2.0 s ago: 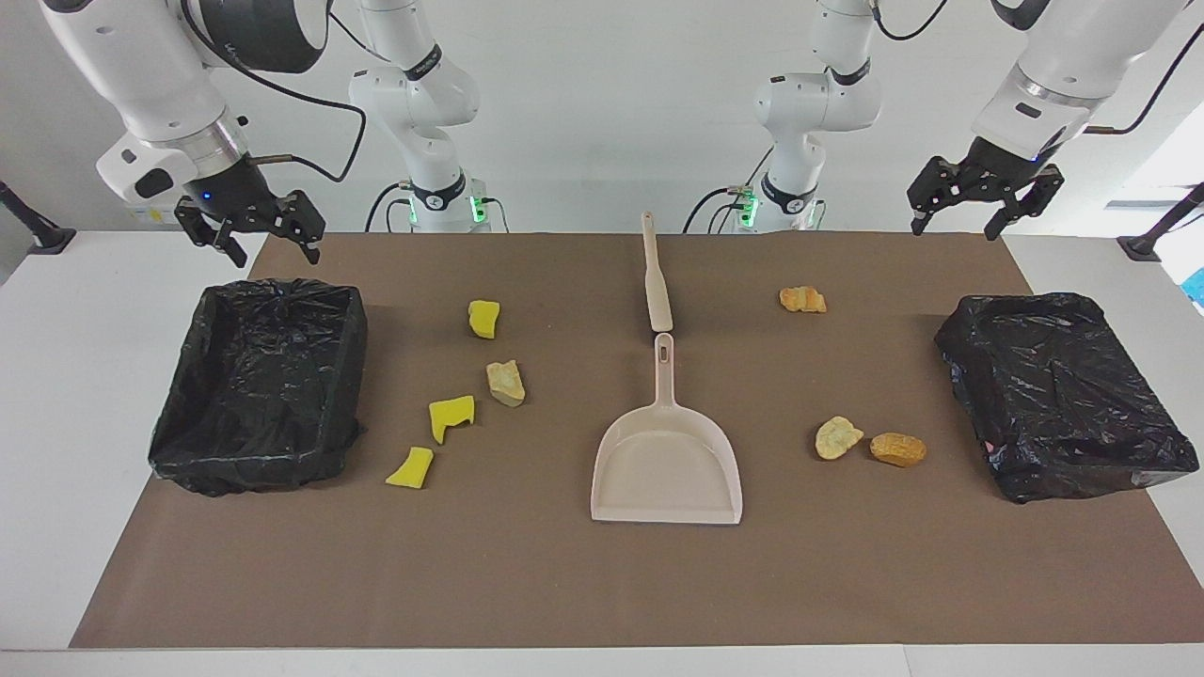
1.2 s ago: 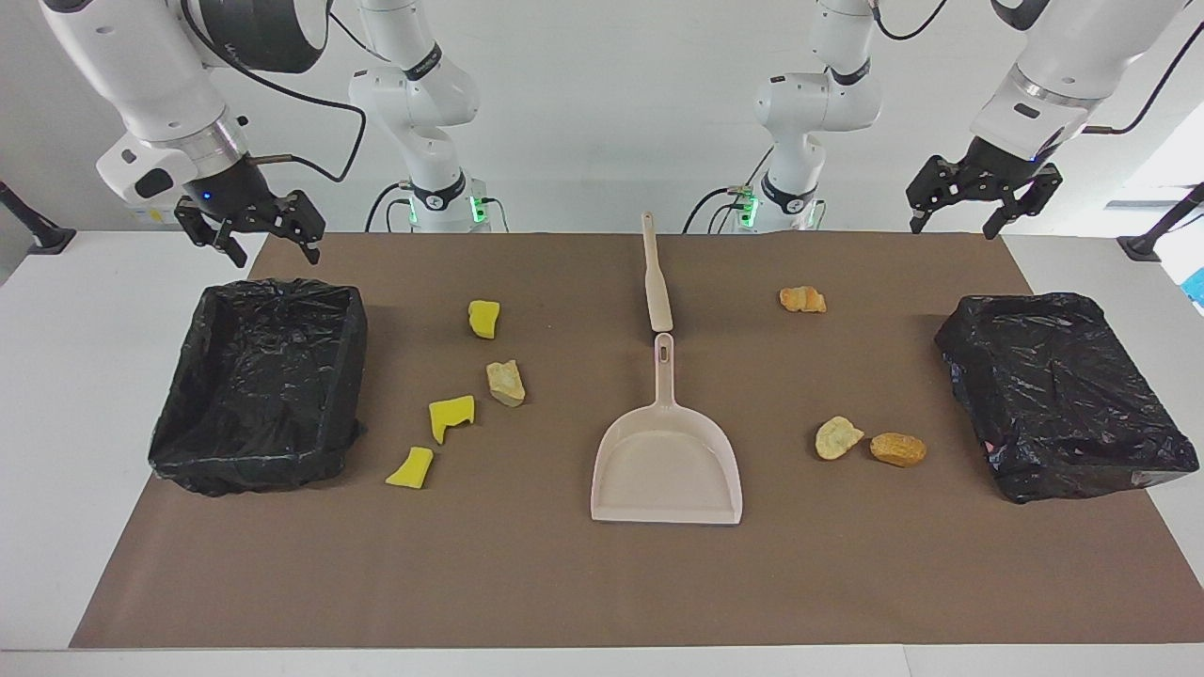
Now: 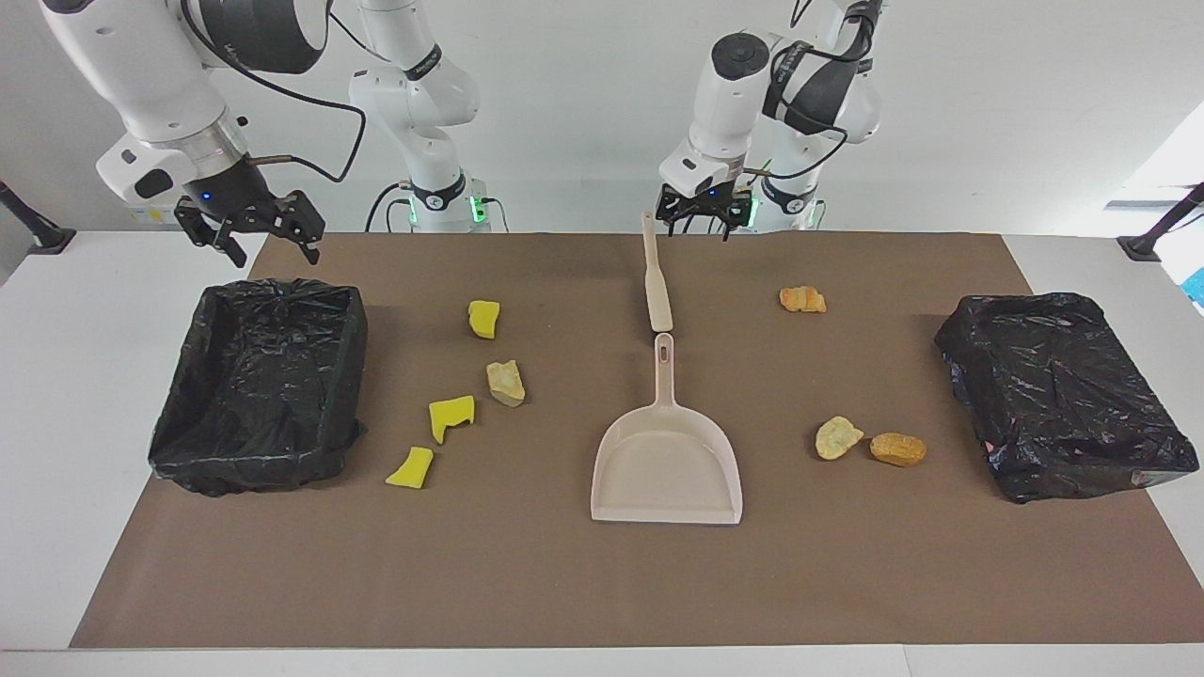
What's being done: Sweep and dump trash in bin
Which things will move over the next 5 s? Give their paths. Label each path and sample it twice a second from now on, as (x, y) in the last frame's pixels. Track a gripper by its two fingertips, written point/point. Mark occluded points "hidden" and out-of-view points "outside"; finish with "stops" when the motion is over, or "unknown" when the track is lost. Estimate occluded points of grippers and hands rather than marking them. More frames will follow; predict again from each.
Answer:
beige hand brush: (655, 278) (655, 278) (655, 278) (663, 280) (740, 266) (798, 250) (801, 262) (820, 313) (863, 355) (891, 363) (917, 410)
small croissant: (803, 299) (803, 299) (803, 299) (803, 299) (803, 299) (803, 299) (804, 305) (814, 338) (830, 373) stops
robot's left gripper: (671, 234)/(721, 238) (624, 240)/(668, 242) (633, 247)/(657, 248) (654, 238)/(666, 238) (728, 214)/(740, 208) (750, 216)/(758, 206) (747, 246)/(753, 236) (775, 309)/(780, 298) (814, 325)/(823, 315) (885, 337)/(899, 333) (932, 368)/(949, 374)
robot's right gripper: (245, 263)/(312, 260) (292, 286)/(359, 279) (307, 287)/(372, 280) (307, 287)/(373, 280) (378, 306)/(441, 302) (511, 338)/(569, 338) (599, 359)/(653, 361) (630, 371)/(676, 374) (640, 372)/(675, 374) (644, 372)/(672, 373) (631, 370)/(648, 368)

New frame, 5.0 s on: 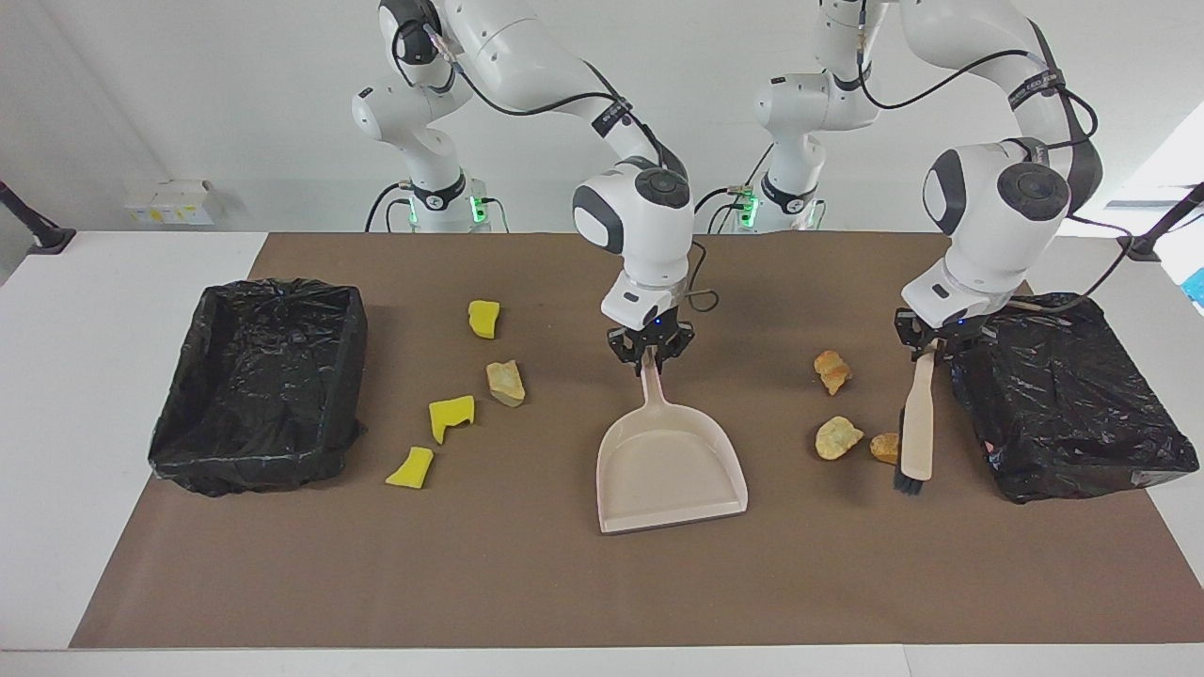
beige dustpan: (668, 451) (642, 423) (627, 402) (602, 380) (635, 378) (654, 374) (649, 373) (650, 373) (659, 376) stops
beige hand brush: (918, 412) (926, 447) (921, 434) (898, 399) (860, 367) (882, 382) (872, 350) (847, 322) (760, 315) (712, 319) (754, 340)
small croissant: (831, 370) (831, 370) (831, 370) (831, 369) (815, 356) (815, 355) (815, 355) (815, 355) (738, 365) (668, 374) (664, 376)
brown bread roll: (897, 449) (897, 448) (885, 431) (856, 392) (819, 373) (818, 378) (818, 378) (818, 378) (774, 388) (748, 381) (755, 370)
pale oval bread piece: (837, 438) (837, 438) (832, 433) (820, 421) (779, 429) stops
robot's left gripper: (934, 370)/(951, 376) (958, 413)/(973, 422) (969, 408)/(981, 420) (940, 366)/(950, 378) (894, 332)/(906, 342) (872, 328)/(887, 329) (832, 290)/(845, 285) (779, 281)/(791, 277) (710, 279)/(722, 279) (691, 273)/(704, 274) (771, 298)/(785, 301)
robot's right gripper: (629, 369)/(646, 367) (577, 342)/(594, 335) (544, 343)/(553, 330) (529, 351)/(534, 337) (559, 360)/(562, 346) (582, 360)/(584, 346) (579, 359)/(579, 346) (580, 363)/(581, 350) (591, 369)/(592, 355) stops

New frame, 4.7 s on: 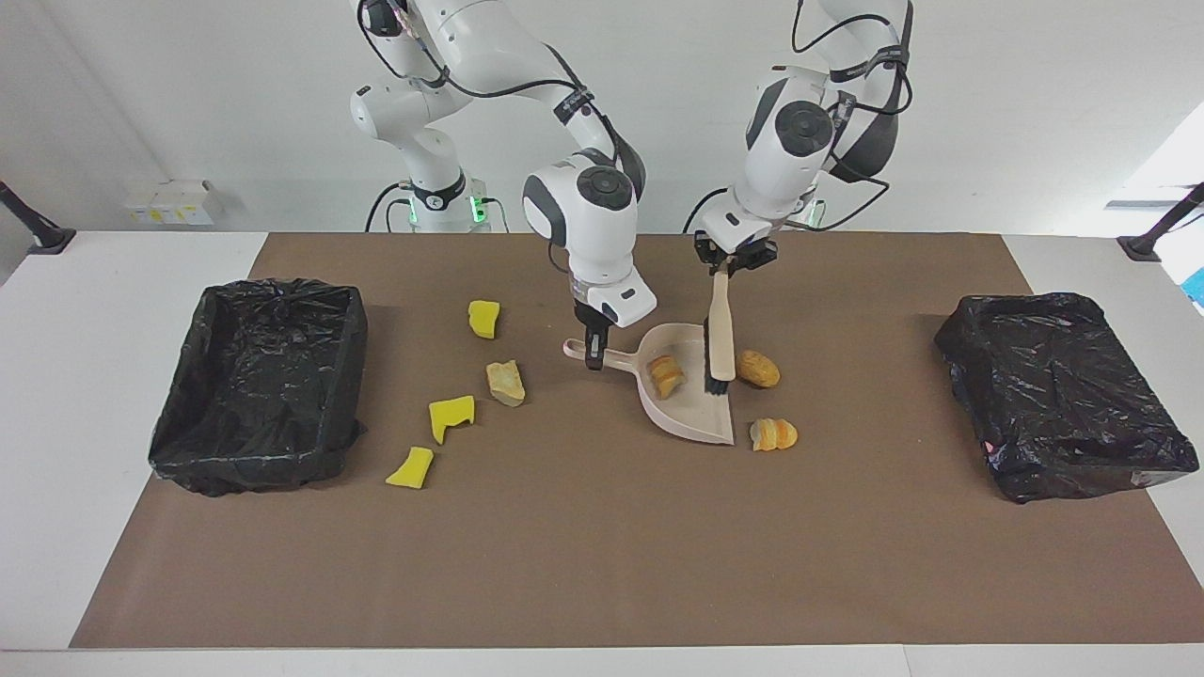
beige dustpan: (668, 380) (668, 380) (665, 380) (662, 381) (660, 382) (652, 387) (633, 389) (583, 378) (504, 366) (411, 360) (261, 339)
beige hand brush: (720, 322) (782, 355) (792, 372) (750, 352) (710, 330) (728, 311) (727, 278) (679, 252) (658, 243) stops
small croissant: (664, 376) (664, 376) (663, 376) (658, 378) (655, 380) (645, 385) (624, 387) (576, 374) (499, 362) (409, 356) (272, 339)
brown bread roll: (756, 369) (754, 370) (754, 370) (706, 361) (669, 354) (661, 360) (642, 362) (598, 349) (522, 336) (435, 329) (303, 315)
pale oval bread piece: (773, 434) (773, 434) (755, 433) (713, 417) (689, 406) (680, 414) (659, 418) (611, 408) (536, 396) (446, 390) (305, 374)
robot's left gripper: (719, 275)/(733, 277) (811, 325)/(825, 329) (834, 339)/(848, 344) (761, 306)/(774, 311) (712, 284)/(725, 288) (743, 258)/(757, 260) (715, 237)/(728, 236) (649, 209)/(661, 208) (643, 207)/(655, 206) (643, 208)/(655, 207) (633, 211)/(661, 209)
robot's right gripper: (595, 369)/(597, 355) (594, 367)/(595, 354) (593, 367)/(594, 354) (589, 369)/(591, 355) (589, 369)/(590, 356) (586, 371)/(588, 358) (554, 377)/(557, 363) (512, 351)/(516, 336) (389, 349)/(395, 333) (256, 342)/(264, 326) (146, 314)/(155, 298)

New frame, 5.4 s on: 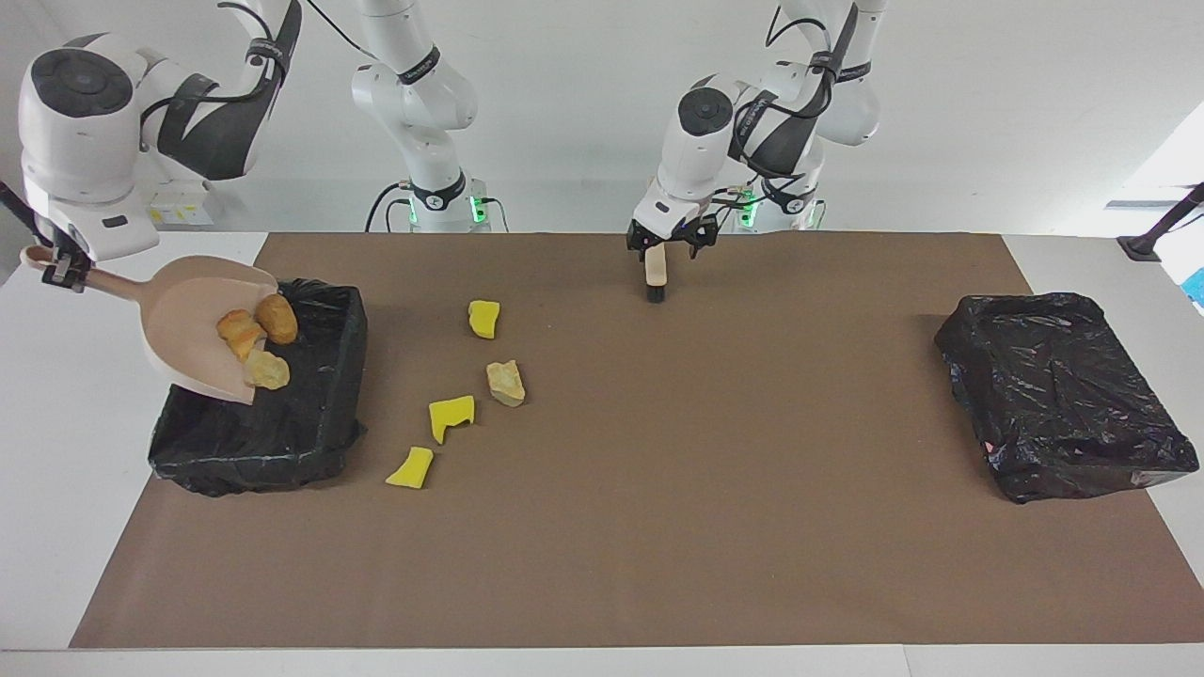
beige dustpan: (184, 322) (179, 320) (176, 310) (216, 312) (299, 332) (395, 364) (418, 375) (505, 399) (629, 432) (668, 442) (668, 442)
small croissant: (241, 335) (284, 342) (278, 344) hidden hidden (277, 346) stops
brown bread roll: (277, 318) (329, 318) (329, 318) (329, 318) hidden (329, 318) stops
robot's left gripper: (647, 264)/(695, 261) (764, 280)/(823, 281) (887, 231)/(950, 235) (902, 211)/(967, 214) (918, 209)/(986, 214) (923, 207)/(992, 212) (923, 207)/(992, 212) (922, 206)/(990, 212) (922, 205)/(990, 211) (923, 208)/(992, 213) (907, 223)/(976, 229)
robot's right gripper: (71, 287)/(79, 269) (78, 271)/(88, 253) (60, 255)/(71, 237) (100, 256)/(112, 240) (194, 286)/(206, 272) (318, 311)/(334, 298) (448, 339)/(466, 332) (578, 355)/(596, 352) (650, 367)/(667, 367) (642, 353)/(690, 353) (622, 291)/(672, 295)

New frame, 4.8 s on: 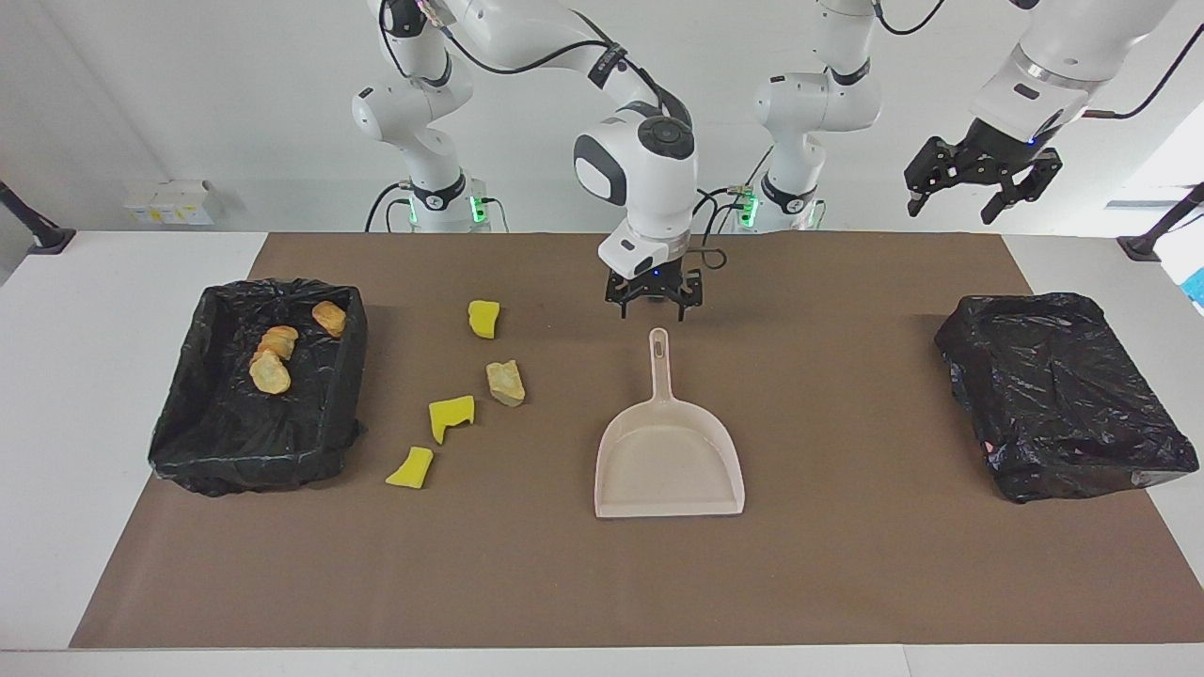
beige dustpan: (668, 442) (668, 442) (668, 442) (668, 442) (668, 442) (672, 444) (683, 442) (698, 400) (701, 369) (698, 363) (692, 357)
beige hand brush: hidden (655, 244) (655, 244) (655, 244) (655, 244) (646, 243) (625, 240) (580, 247) (513, 296) (437, 370) (409, 413)
notched yellow sponge piece: (450, 416) (450, 416) (450, 416) (450, 416) (450, 416) (450, 416) (450, 416) (450, 416) (450, 416) (444, 425) (432, 448)
yellow sponge wedge: (410, 468) (410, 468) (410, 468) (410, 468) (410, 468) (410, 468) (410, 468) (410, 468) (410, 468) (406, 475) (398, 493)
robot's left gripper: (917, 210)/(986, 216) (840, 249)/(907, 257) (698, 307)/(755, 311) (633, 358)/(684, 359) (636, 377)/(683, 377) (654, 383)/(671, 384) (700, 365)/(717, 370) (751, 314)/(765, 325) (757, 317)/(766, 331) (752, 321)/(758, 335) (750, 320)/(756, 334)
robot's right gripper: (627, 318)/(679, 320) (620, 257)/(666, 262) (631, 219)/(675, 223) (635, 214)/(672, 217) (635, 216)/(668, 219) (644, 218)/(655, 219) (622, 207)/(633, 209) (566, 223)/(578, 228) (493, 270)/(506, 274) (424, 335)/(438, 336) (387, 384)/(402, 384)

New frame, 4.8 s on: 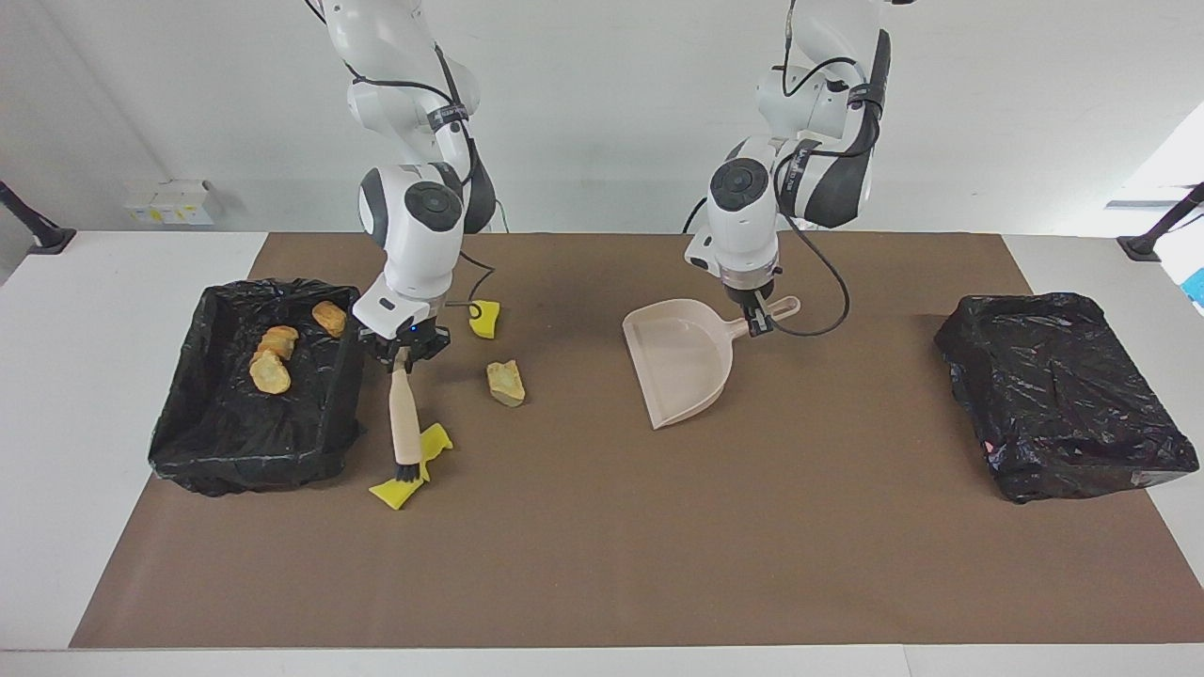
beige hand brush: (403, 408) (419, 421) (492, 402) (463, 405) (489, 414) (566, 383) (630, 355) (626, 349) (559, 328) (507, 317) (474, 298)
pale bread chunk: (504, 382) (504, 382) (517, 375) (524, 374) (525, 374) hidden hidden (615, 330) stops
notched yellow sponge piece: (431, 448) (434, 449) (513, 424) (517, 437) (528, 440) (609, 409) (679, 382) (680, 383) (647, 389) stops
yellow sponge wedge: (395, 491) (403, 497) (488, 473) (512, 473) (528, 474) (599, 438) (660, 406) (657, 404) (606, 404) stops
robot's right gripper: (392, 367)/(407, 367) (406, 385)/(421, 384) (500, 351)/(514, 348) (443, 365)/(458, 363) (467, 381)/(481, 379) (541, 358)/(553, 353) (612, 322)/(624, 316) (630, 309)/(643, 305) (551, 288)/(565, 286) (495, 267)/(508, 270) (469, 233)/(481, 238)

